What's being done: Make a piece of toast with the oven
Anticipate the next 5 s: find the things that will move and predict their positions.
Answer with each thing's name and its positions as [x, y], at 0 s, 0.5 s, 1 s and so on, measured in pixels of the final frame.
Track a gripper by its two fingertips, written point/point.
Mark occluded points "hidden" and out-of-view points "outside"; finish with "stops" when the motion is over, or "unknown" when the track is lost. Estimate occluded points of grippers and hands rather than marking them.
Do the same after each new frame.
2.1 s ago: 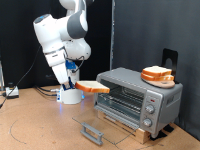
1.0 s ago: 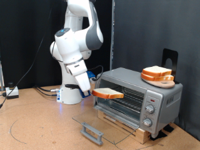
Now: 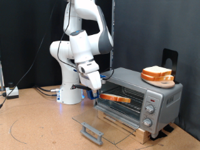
slice of bread: [115, 98] [118, 97] [121, 97] [124, 96] [122, 94] [120, 92] [122, 94] [126, 93] [126, 95] [127, 97] [127, 97]
black-handled fork with blue grip block: [93, 93] [97, 92] [102, 92] [106, 91] [102, 88] [97, 85] [101, 88] [104, 88] [103, 91] [100, 94] [94, 94]
gripper: [94, 96]/[91, 94] [96, 96]/[93, 95] [105, 94]/[100, 93] [109, 94]/[104, 94] [105, 90]/[100, 89] [99, 88]/[95, 87] [102, 91]/[98, 89] [106, 91]/[102, 89] [107, 93]/[104, 90] [101, 98]/[98, 96] [94, 97]/[92, 95]

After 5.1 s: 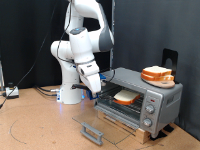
black-handled fork with blue grip block: [93, 94] [93, 87] [91, 76] [95, 68] [102, 61] [110, 60] [117, 62] [124, 64] [125, 69] stops
gripper: [94, 96]/[91, 93] [93, 89]/[90, 86] [90, 76]/[87, 73] [97, 69]/[91, 68] [106, 62]/[100, 61] [113, 58]/[107, 57] [121, 59]/[115, 58] [126, 65]/[121, 64] [128, 68]/[120, 66] [131, 58]/[120, 57] [129, 56]/[117, 55]

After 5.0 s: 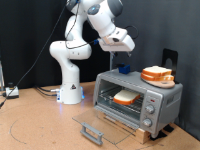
gripper: [129, 56]/[117, 55] [118, 62]/[108, 60] [108, 64]/[99, 63] [101, 66]/[93, 64] [95, 69]/[95, 63] [93, 71]/[98, 62] [87, 70]/[96, 58] [83, 76]/[91, 62] [78, 81]/[87, 67] [77, 87]/[85, 71] [76, 92]/[84, 76]

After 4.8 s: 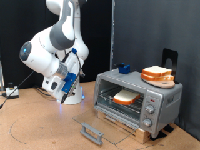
glass oven door with gray handle: [104, 126] [104, 126] [104, 126] [104, 126] [104, 126] [105, 122] [107, 113] [111, 105] [116, 100] [120, 98] [120, 98]
gripper: [74, 93]/[83, 78] [75, 99]/[82, 83] [71, 116]/[78, 100] [69, 126]/[78, 111] [76, 126]/[84, 111] [81, 114]/[86, 99] [82, 102]/[85, 86] [87, 91]/[89, 76] [91, 85]/[94, 69] [93, 83]/[96, 68] [86, 89]/[92, 73]

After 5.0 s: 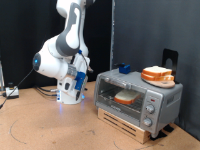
gripper: [86, 89]/[92, 73] [83, 90]/[89, 74] [81, 91]/[86, 74] [87, 93]/[92, 76] [98, 96]/[102, 78] [105, 100]/[109, 82] [113, 105]/[115, 86] [121, 115]/[125, 96] [128, 123]/[132, 104] [134, 131]/[139, 113] [137, 132]/[142, 115]

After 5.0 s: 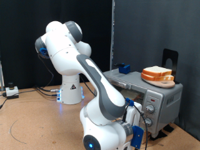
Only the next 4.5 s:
gripper: [137, 132]/[142, 115] [142, 130]/[144, 113] [144, 131]/[146, 114] [147, 127]/[148, 116] [147, 124]/[147, 122] [148, 124]/[147, 122] [148, 124]/[147, 122] [148, 124]/[148, 122] [152, 130]/[150, 116] [132, 125]/[134, 107]

